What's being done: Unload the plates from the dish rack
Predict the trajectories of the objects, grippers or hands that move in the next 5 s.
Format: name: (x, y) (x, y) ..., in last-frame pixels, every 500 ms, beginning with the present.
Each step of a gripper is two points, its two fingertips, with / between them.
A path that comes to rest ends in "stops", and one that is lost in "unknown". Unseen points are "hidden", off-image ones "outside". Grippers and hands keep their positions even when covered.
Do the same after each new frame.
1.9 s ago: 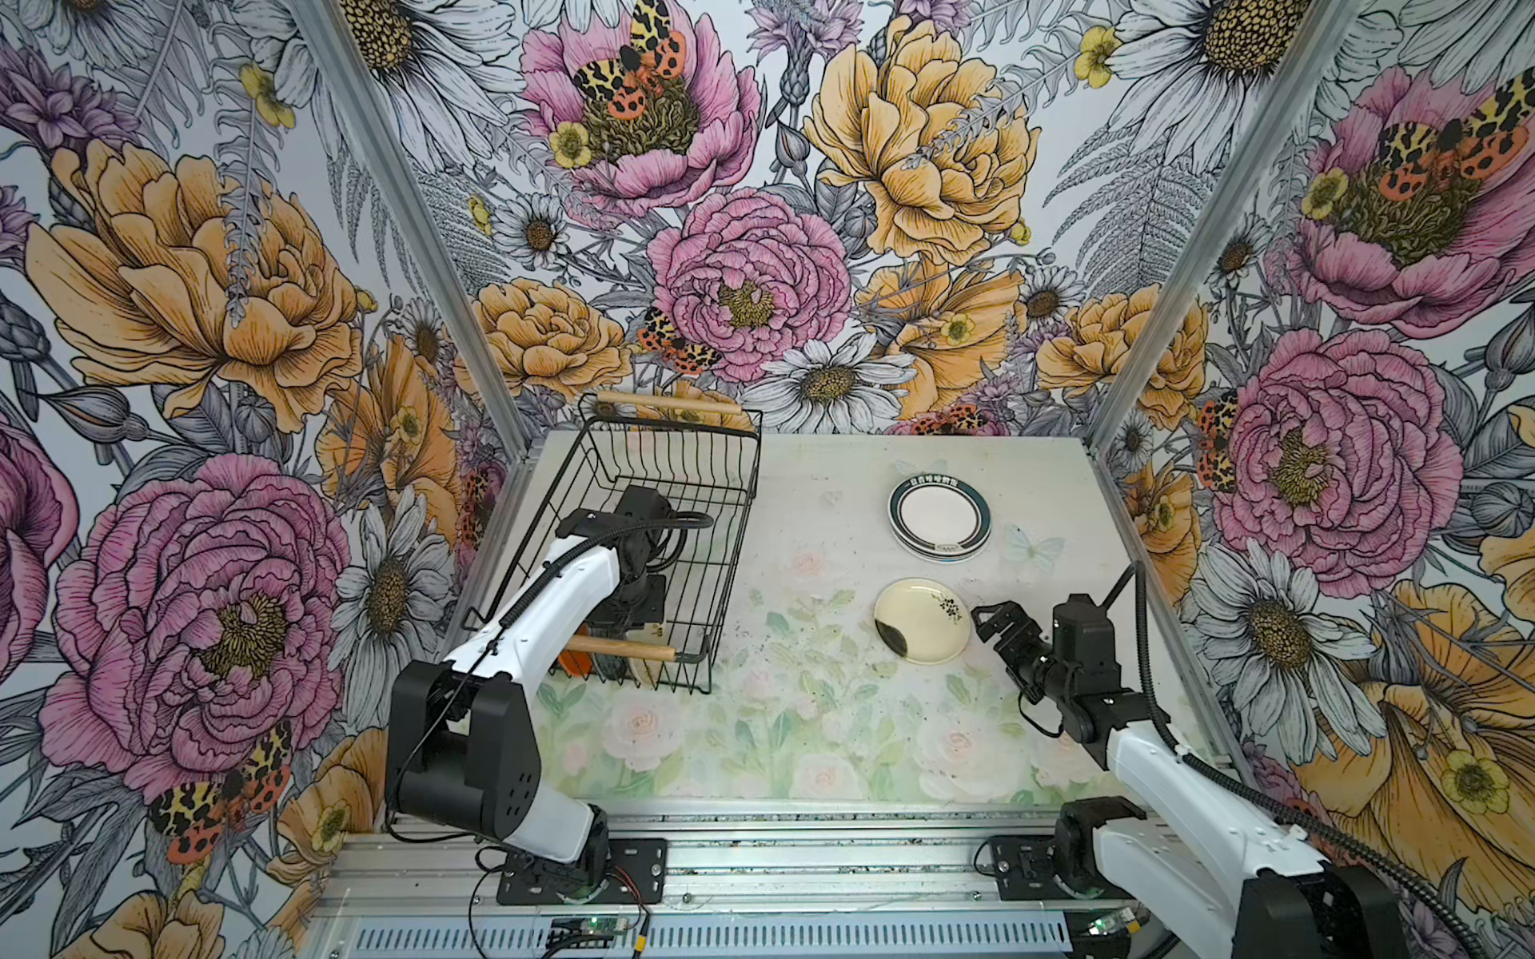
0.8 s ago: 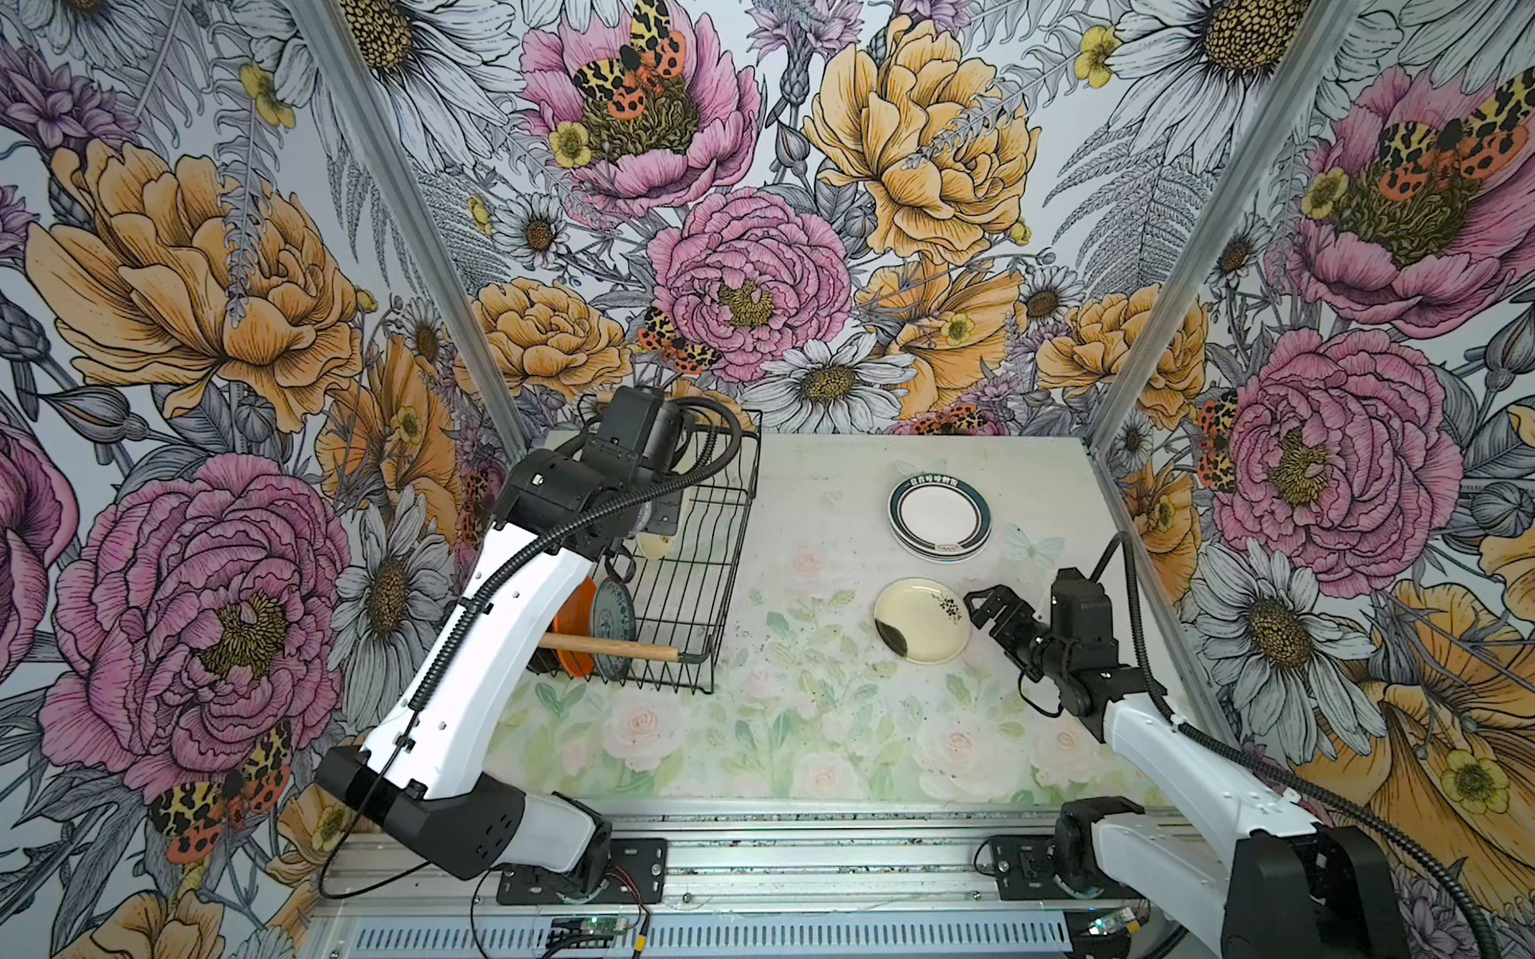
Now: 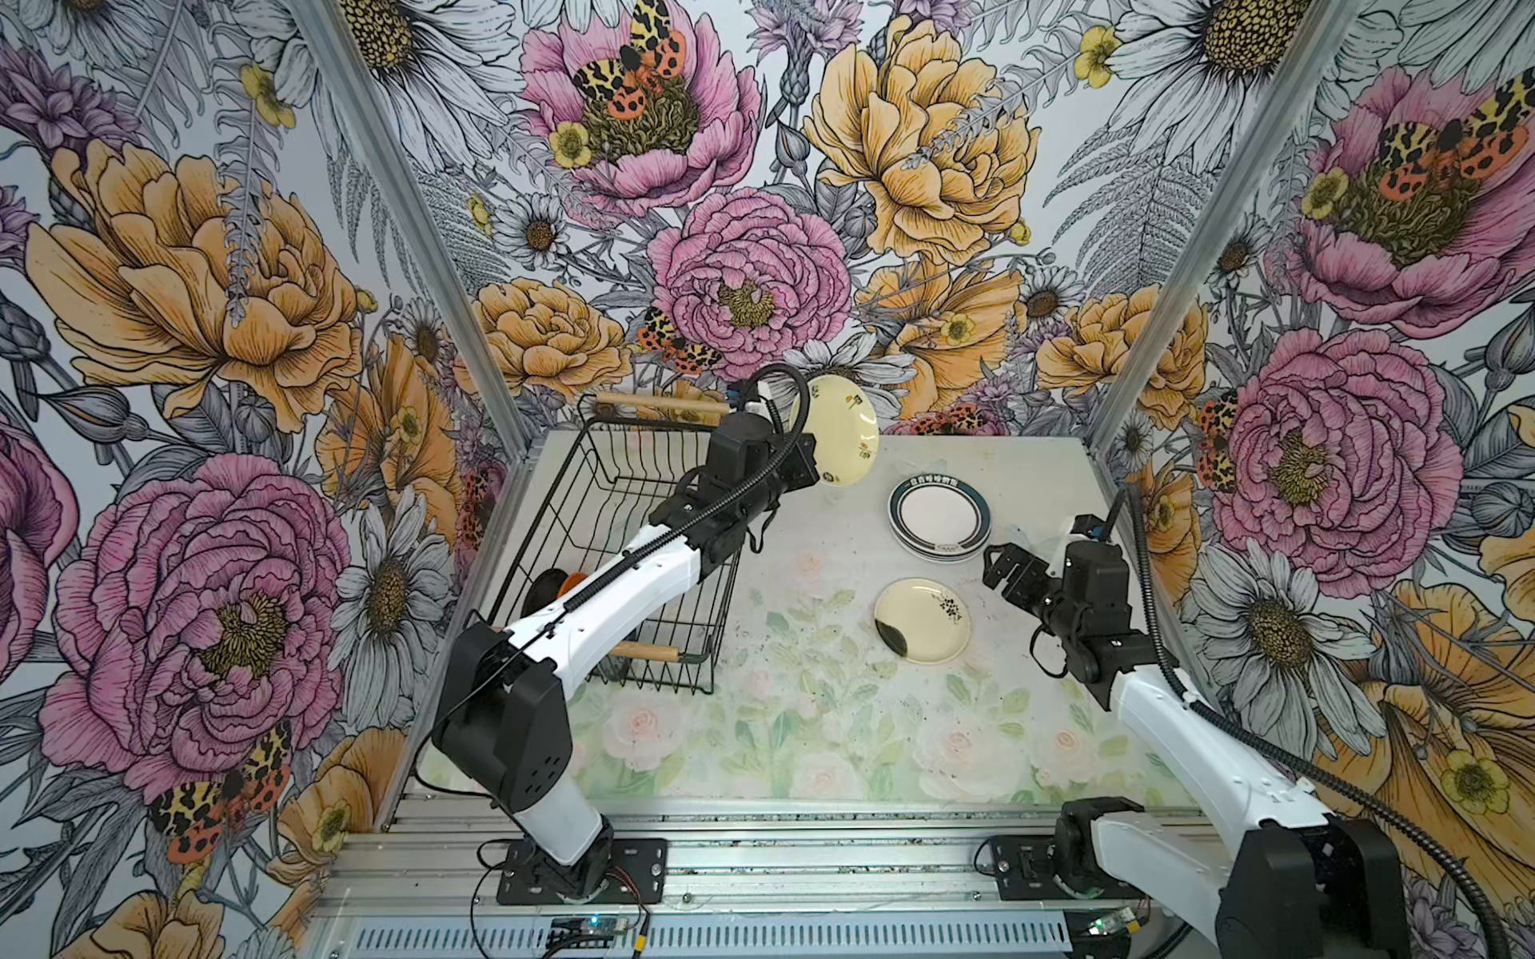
yellow floral plate: (837, 429) (878, 489) (902, 523) (914, 539) (919, 533) (923, 525) (925, 510) (975, 449) (1049, 513) (1029, 615) (979, 642)
robot's left gripper: (810, 441)/(815, 440) (861, 490)/(864, 488) (892, 546)/(895, 543) (895, 551)/(898, 548) (899, 546)/(902, 542) (903, 539)/(906, 536) (896, 552)/(915, 533) (794, 539)/(830, 523) (628, 583)/(688, 553) (607, 587)/(670, 558) (594, 590)/(656, 558)
robot's right gripper: (988, 550)/(1037, 578) (974, 531)/(1011, 556) (962, 539)/(983, 564) (950, 542)/(964, 567) (940, 545)/(945, 556) (941, 544)/(942, 549) (944, 528)/(946, 529) (997, 456)/(1000, 456) (1098, 519)/(1103, 521) (1048, 649)/(1052, 652) (989, 657)/(991, 660)

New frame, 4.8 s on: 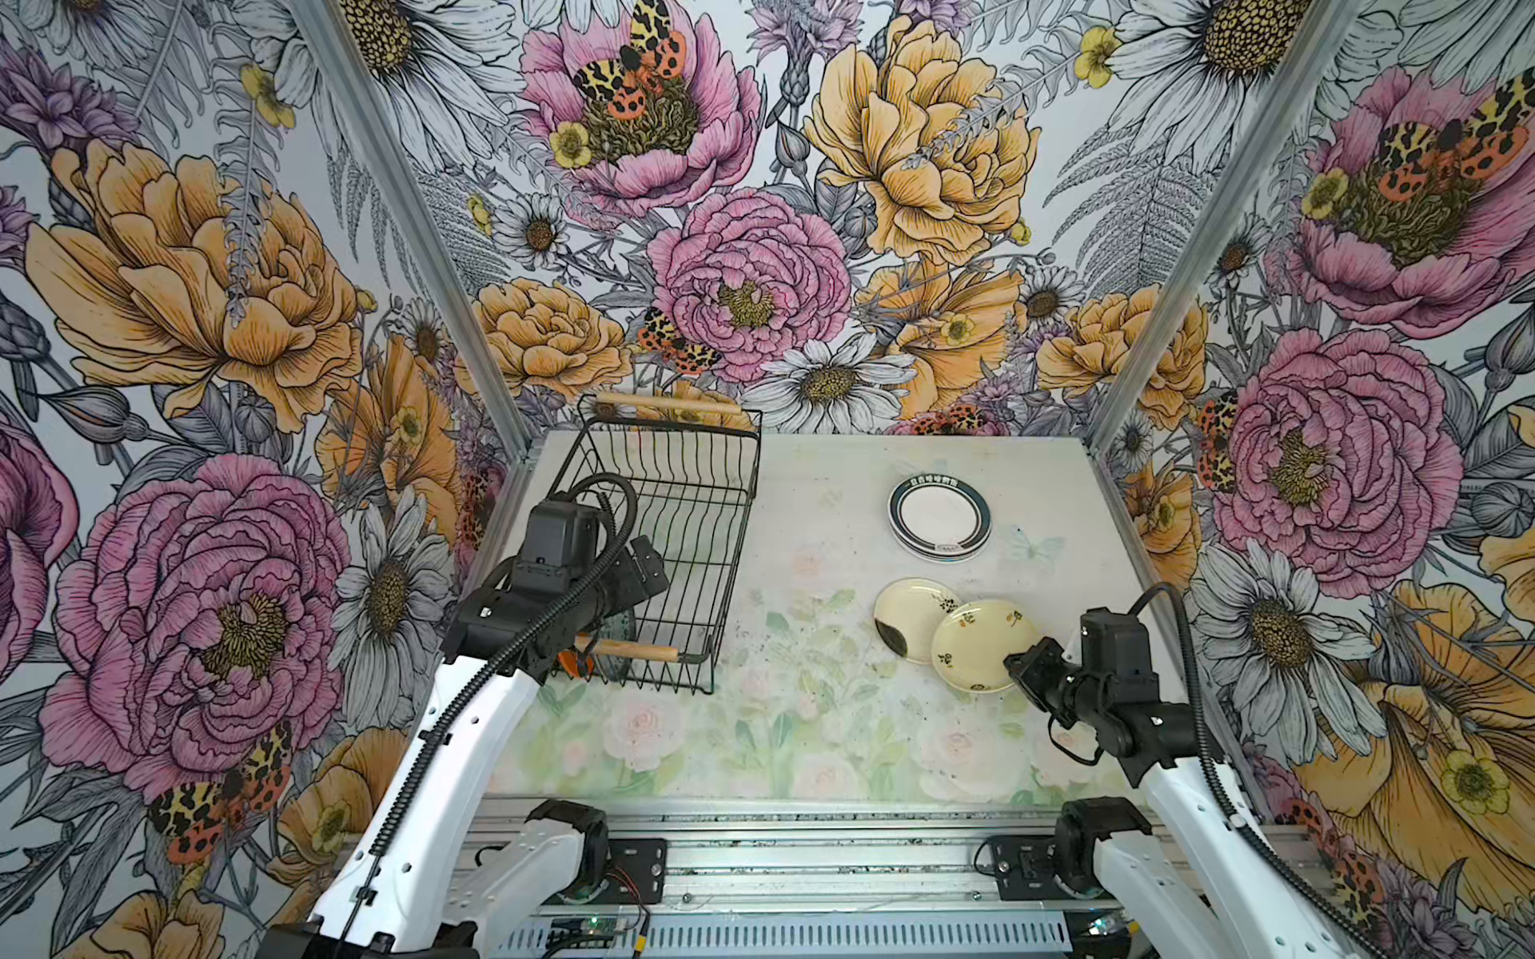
yellow floral plate: (986, 645) (969, 638) (952, 631) (935, 623) stops
robot's right gripper: (1008, 661)/(1010, 664) (976, 644)/(978, 647) (961, 638)/(962, 641) (954, 639)/(955, 642) (944, 634)/(947, 641) (938, 625)/(948, 642) (941, 629)/(957, 650) (950, 634)/(973, 655) (952, 638)/(981, 658) (956, 637)/(991, 658) (941, 638)/(981, 656)

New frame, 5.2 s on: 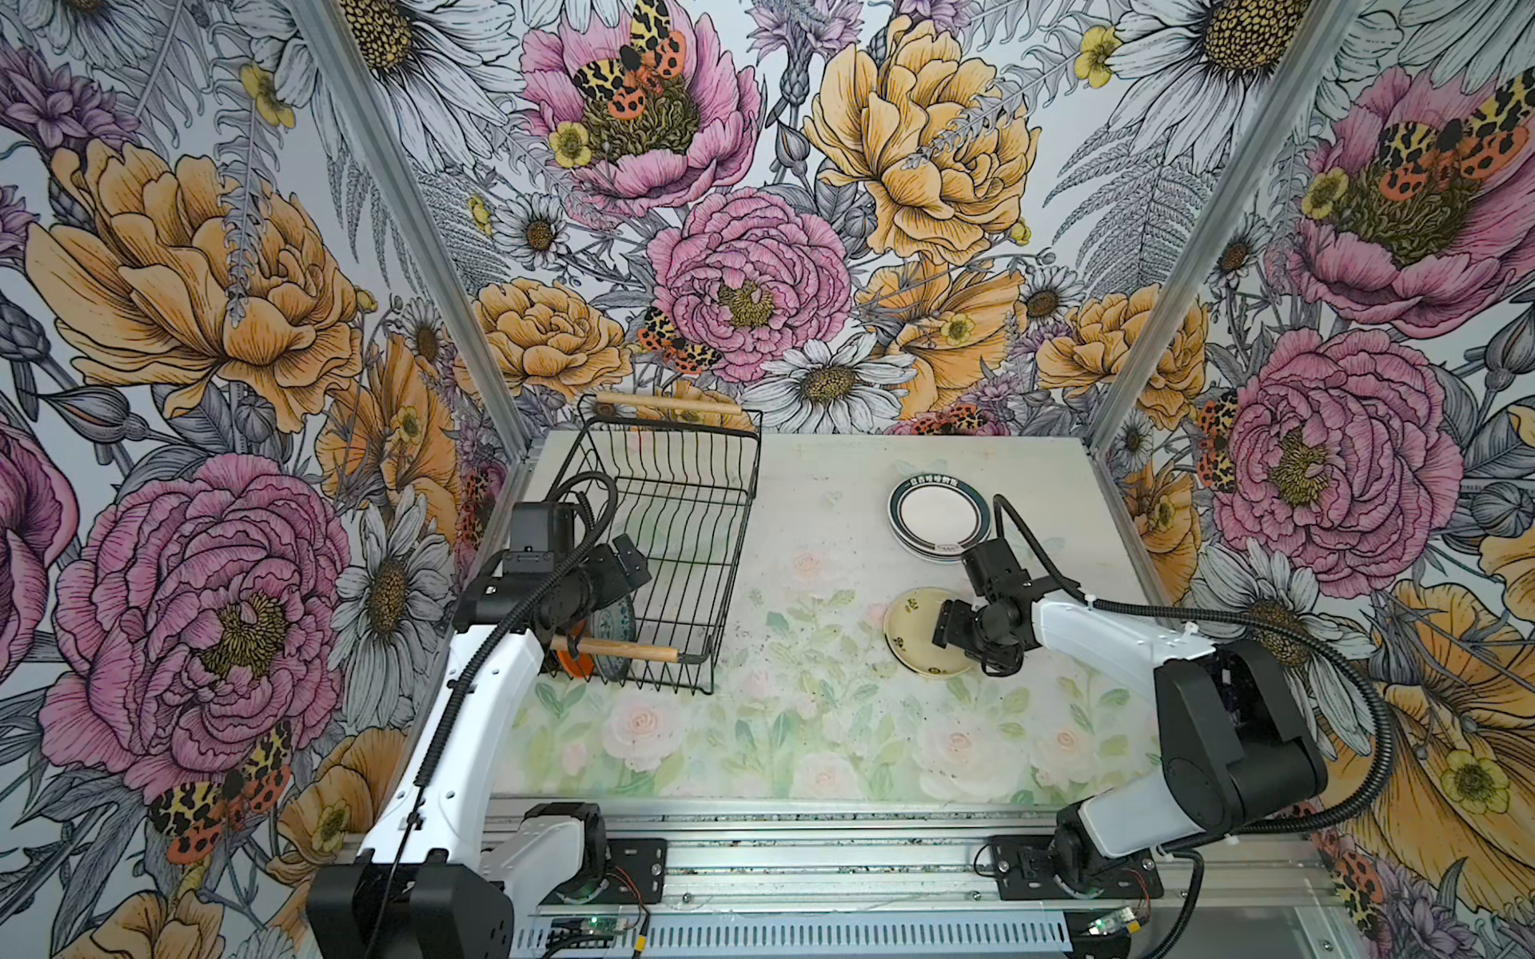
blue patterned plate: (612, 631) (612, 631) (612, 631) (612, 631) (612, 631) (613, 629) (613, 607) (636, 547) (698, 469) (750, 467) (815, 442)
robot's left gripper: (587, 597)/(643, 562) (572, 605)/(631, 571) (560, 616)/(624, 587) (582, 618)/(636, 608) (594, 621)/(630, 618) (597, 621)/(612, 619) (595, 613)/(600, 613) (588, 522)/(594, 523) (657, 433)/(662, 435) (740, 427)/(746, 426) (793, 454)/(796, 451)
robot's right gripper: (935, 639)/(978, 656) (933, 638)/(990, 658) (935, 625)/(993, 644) (943, 619)/(1002, 636) (947, 597)/(1004, 614) (948, 580)/(1003, 596) (949, 577)/(1004, 595) (949, 572)/(1004, 589) (958, 571)/(1015, 588) (975, 585)/(1033, 604) (984, 600)/(1042, 622)

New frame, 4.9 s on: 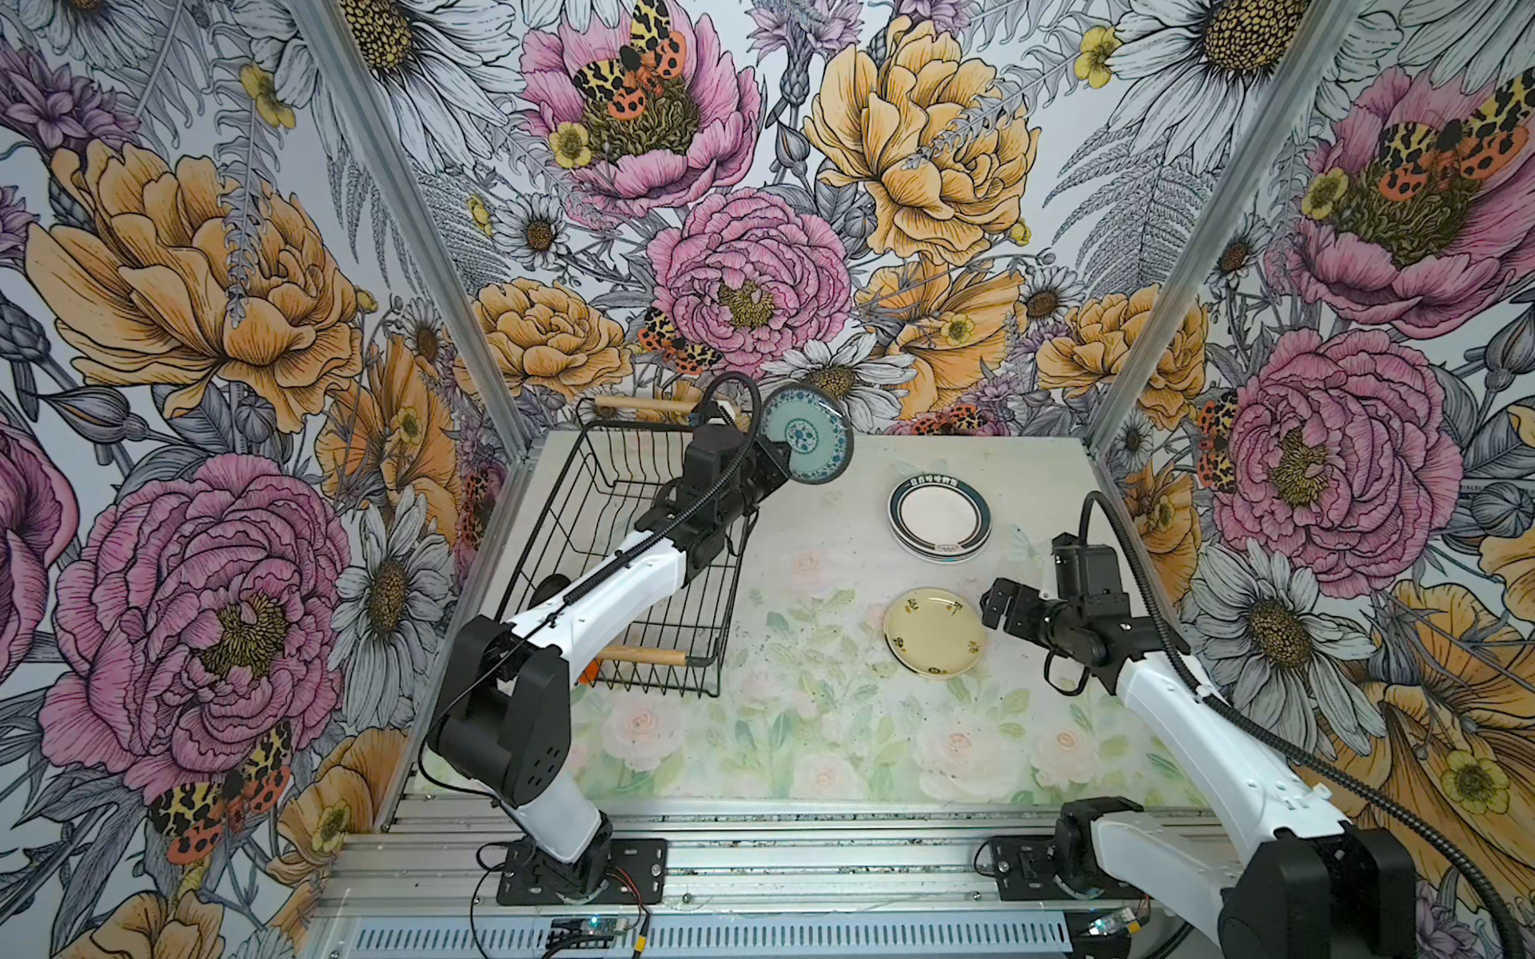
blue patterned plate: (806, 436) (871, 479) (909, 524) (910, 544) (907, 534) (907, 530) (907, 530) (941, 447) (1069, 427) (1136, 534) (1069, 630)
robot's left gripper: (785, 448)/(788, 445) (848, 490)/(850, 487) (890, 540)/(892, 537) (887, 555)/(889, 552) (884, 547)/(886, 543) (886, 542)/(888, 539) (886, 543)/(897, 527) (835, 549)/(868, 523) (663, 553)/(702, 516) (617, 585)/(661, 544) (615, 596)/(662, 557)
robot's right gripper: (984, 600)/(1042, 621) (972, 572)/(1022, 593) (957, 537)/(989, 556) (944, 522)/(964, 543) (938, 525)/(944, 536) (933, 519)/(934, 522) (931, 521)/(932, 523) (961, 426)/(964, 426) (1090, 403)/(1095, 404) (1183, 516)/(1189, 519) (1108, 622)/(1114, 625)

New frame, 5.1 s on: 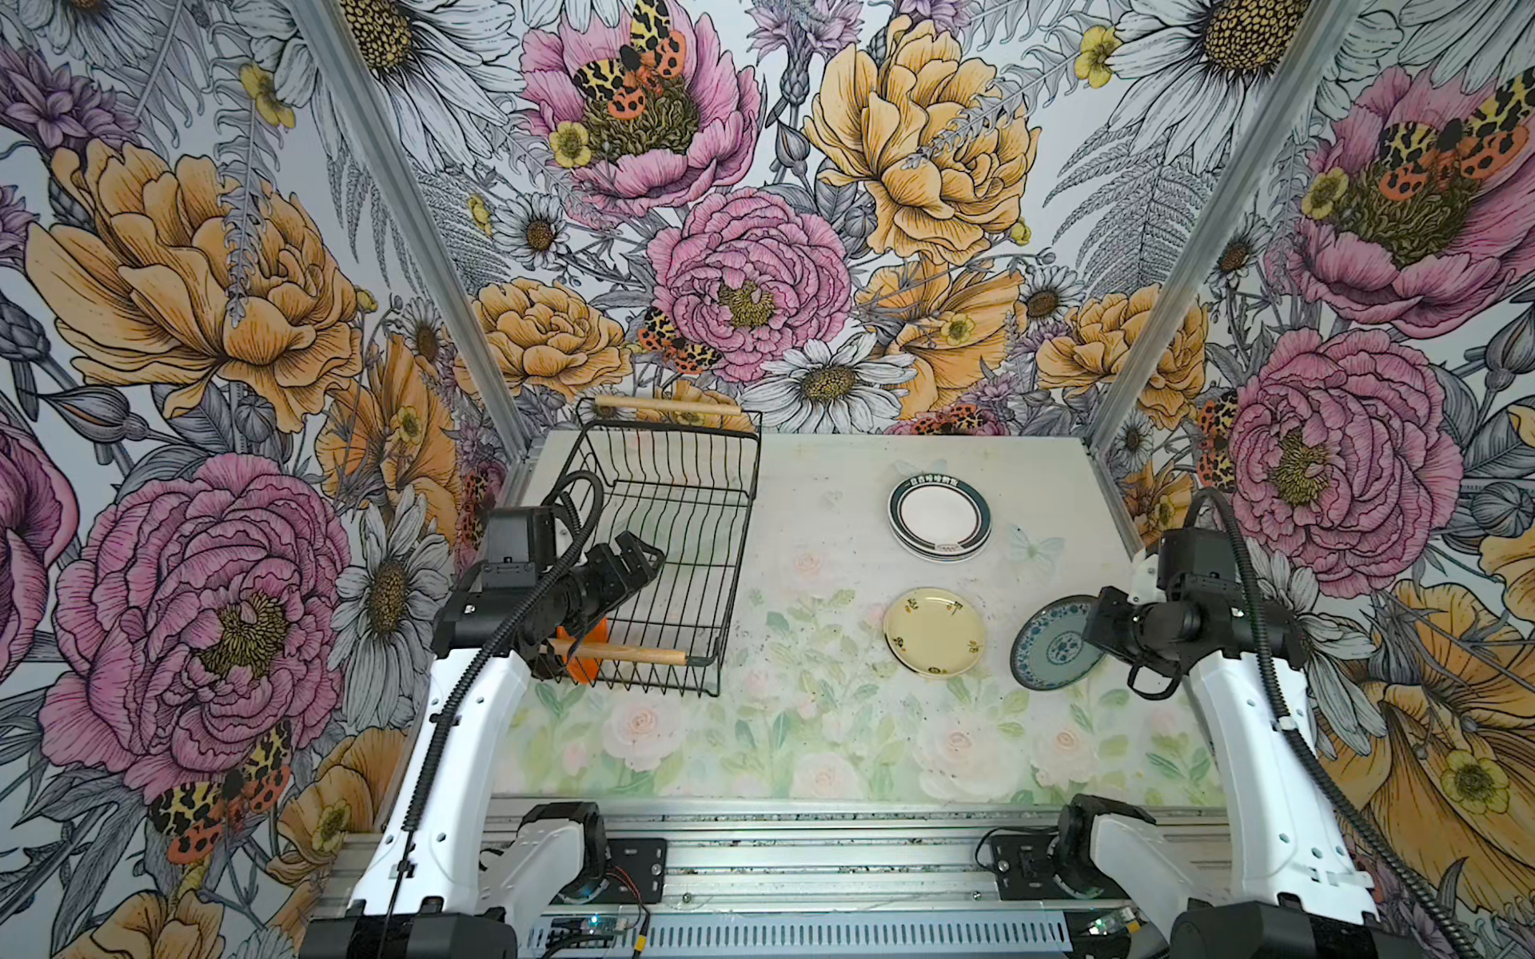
blue patterned plate: (1058, 643) (1002, 636) (955, 630) (944, 629) (936, 628) stops
robot's left gripper: (615, 596)/(661, 557) (613, 595)/(660, 557) (609, 573)/(653, 535) (612, 564)/(653, 527) (617, 569)/(656, 531) (617, 569)/(656, 531) (618, 570)/(657, 533) (619, 571)/(657, 533) (619, 573)/(658, 535) (595, 601)/(643, 560) (544, 610)/(607, 575)
robot's right gripper: (1094, 629)/(1099, 632) (1006, 628)/(1009, 631) (980, 622)/(983, 626) (967, 624)/(969, 628) (961, 623)/(964, 627) (958, 617)/(962, 621) (952, 614)/(970, 628) (959, 615)/(982, 628) (961, 625)/(988, 635) (951, 634)/(980, 644) (939, 617)/(998, 633)

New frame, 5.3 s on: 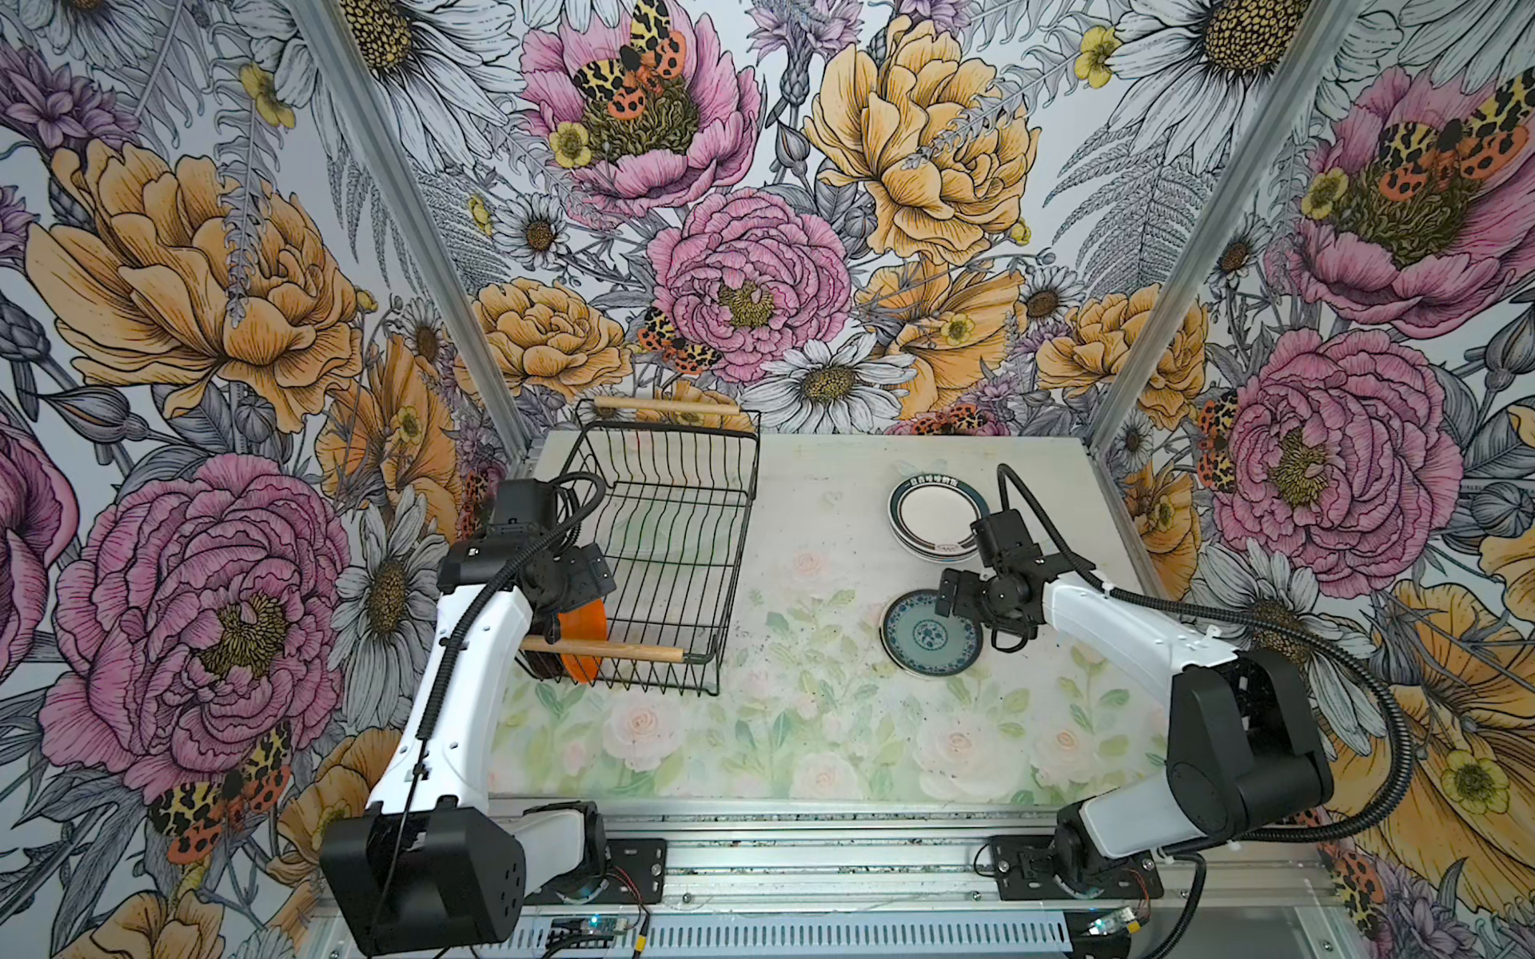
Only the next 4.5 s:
orange plate: (580, 631) (580, 631) (581, 631) (582, 631) (588, 629) (596, 624) (608, 592) (615, 519) (622, 469) (636, 451)
robot's left gripper: (532, 612)/(598, 581) (549, 609)/(600, 592) (560, 601)/(598, 591) (565, 606)/(591, 599) (566, 609)/(579, 607) (572, 606)/(576, 606) (582, 578)/(587, 577) (565, 480)/(570, 480) (593, 474)/(597, 472) (620, 479)/(622, 476)
robot's right gripper: (943, 602)/(1002, 618) (953, 584)/(1012, 601) (953, 584)/(1012, 601) (951, 559)/(1007, 576) (954, 546)/(1007, 565) (953, 542)/(1004, 562) (951, 543)/(1002, 563) (954, 539)/(1005, 558) (961, 551)/(1014, 570) (962, 566)/(1014, 586)

